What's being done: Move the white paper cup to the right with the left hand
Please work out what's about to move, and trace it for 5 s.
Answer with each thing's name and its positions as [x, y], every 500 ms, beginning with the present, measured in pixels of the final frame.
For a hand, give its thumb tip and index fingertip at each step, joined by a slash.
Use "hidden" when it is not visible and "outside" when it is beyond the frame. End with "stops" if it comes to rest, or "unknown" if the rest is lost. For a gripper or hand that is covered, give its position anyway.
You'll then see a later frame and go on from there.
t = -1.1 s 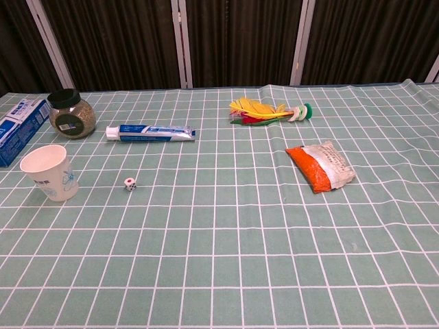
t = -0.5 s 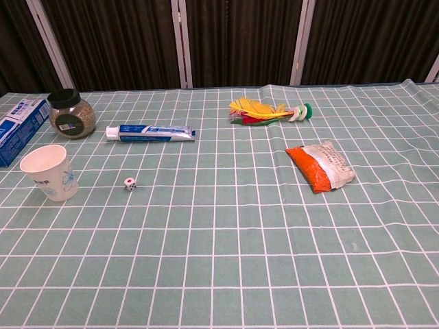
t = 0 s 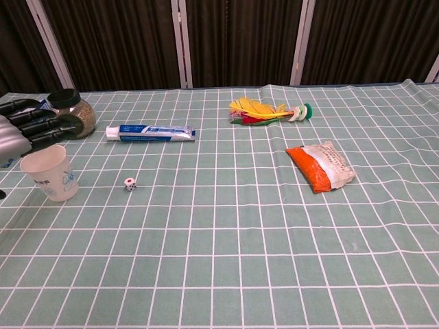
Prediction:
white paper cup: [50, 173] [54, 172] [57, 170] [48, 173] [38, 182] [49, 185] [51, 185] [48, 184] [52, 171] [86, 142] [124, 147]
left robot hand: [5, 195]/[74, 134] [32, 188]/[90, 149] [47, 183]/[79, 154] [42, 188]/[56, 159] [29, 202]/[55, 166] [25, 211]/[84, 153] [41, 215]/[102, 165] [44, 211]/[87, 175] [50, 190]/[71, 160] [90, 146]/[88, 114] [122, 141]/[115, 119]

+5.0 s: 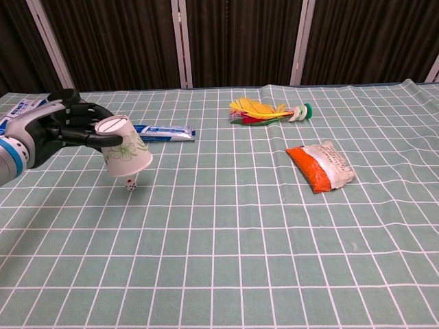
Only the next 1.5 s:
white paper cup: [124, 147] [130, 163] [131, 172] [131, 175]
left robot hand: [122, 141]/[115, 119] [129, 157]/[122, 132] [109, 148]/[104, 103] [79, 121]/[69, 58]

